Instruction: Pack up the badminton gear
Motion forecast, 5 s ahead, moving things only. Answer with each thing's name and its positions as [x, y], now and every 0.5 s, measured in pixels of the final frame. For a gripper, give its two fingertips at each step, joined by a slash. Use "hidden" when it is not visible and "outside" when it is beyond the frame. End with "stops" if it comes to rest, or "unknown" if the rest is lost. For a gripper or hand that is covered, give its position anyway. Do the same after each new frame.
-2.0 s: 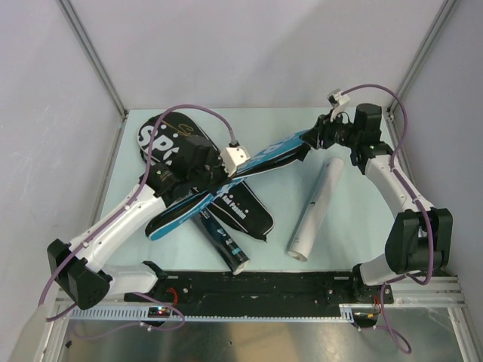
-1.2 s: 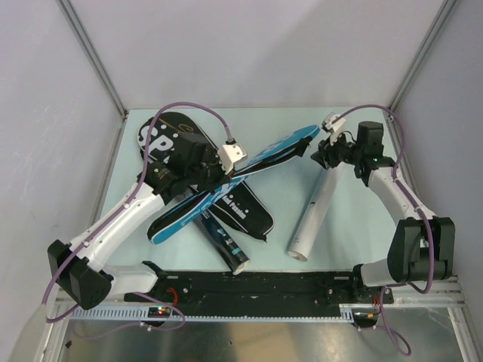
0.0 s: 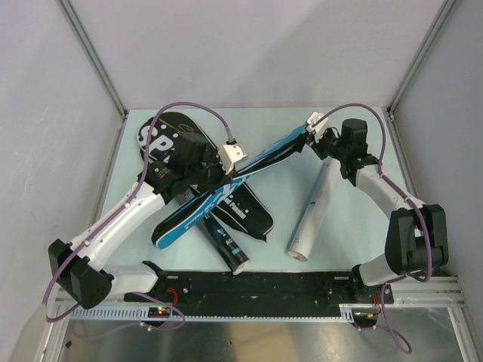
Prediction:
blue racket bag: [232, 182] [232, 182] [233, 180] [238, 177] [247, 168] [269, 160] [277, 157] [278, 156] [279, 156] [279, 155] [278, 151]
robot's left gripper: [232, 180]/[232, 180] [232, 180]/[232, 180] [233, 178]/[233, 178] [236, 173]/[236, 173] [238, 157]/[245, 165] [210, 167]/[226, 186] [219, 213]/[235, 229] [241, 221]/[261, 235] [239, 231]/[259, 241] [249, 233]/[251, 234] [235, 217]/[235, 217]
robot's right gripper: [306, 142]/[308, 140] [306, 140]/[306, 140] [291, 148]/[291, 148] [266, 160]/[266, 160] [256, 158]/[256, 158] [279, 143]/[279, 143] [280, 141]/[280, 141] [280, 140]/[280, 140] [282, 139]/[282, 139] [284, 138]/[284, 138] [276, 150]/[276, 150]

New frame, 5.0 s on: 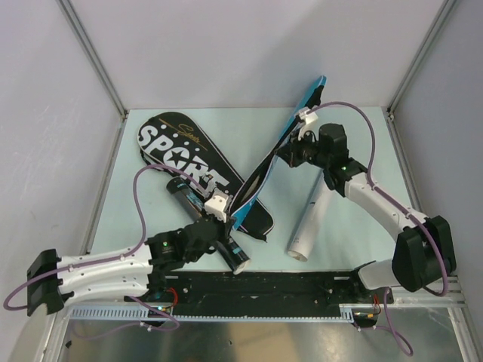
blue racket bag: [278, 151] [281, 148] [284, 146] stops
robot's left gripper: [234, 216]/[234, 216] [227, 211]/[228, 211] [226, 208]/[226, 208] [223, 207]/[223, 207] [223, 203]/[224, 203] [226, 201]/[226, 201] [228, 202]/[228, 203] [228, 203]/[229, 203] [227, 201]/[227, 201] [229, 198]/[229, 198] [230, 195]/[230, 195]
robot's right gripper: [275, 151]/[275, 151] [246, 186]/[246, 186] [235, 195]/[235, 195] [234, 202]/[234, 202] [229, 215]/[234, 210] [250, 188]/[257, 179] [251, 184]/[253, 168] [241, 184]/[241, 177] [238, 181]/[238, 181] [230, 173]/[230, 173] [230, 175]/[230, 175]

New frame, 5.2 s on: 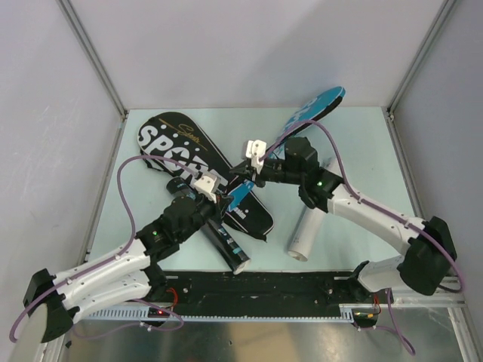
robot's right gripper: [230, 170]/[230, 170] [237, 169]/[245, 159] [244, 180]/[251, 173] [240, 194]/[246, 187] [240, 208]/[246, 201] [245, 183]/[254, 176] [237, 184]/[245, 180] [236, 186]/[236, 186] [231, 192]/[231, 192] [231, 194]/[231, 194] [256, 173]/[276, 169]

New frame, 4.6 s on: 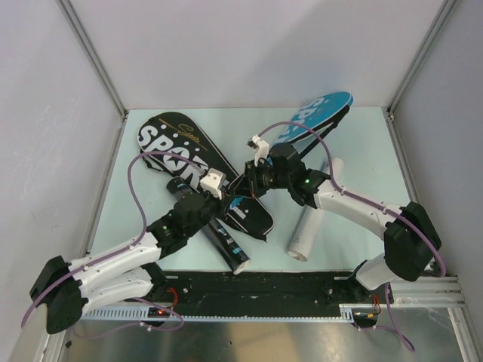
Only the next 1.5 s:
robot's left gripper: [233, 194]/[233, 194] [228, 193]/[242, 200] [206, 162]/[232, 172] [179, 170]/[205, 180]
robot's right gripper: [232, 193]/[233, 193] [268, 167]/[290, 164] [306, 183]/[332, 185] [330, 180]/[358, 182]

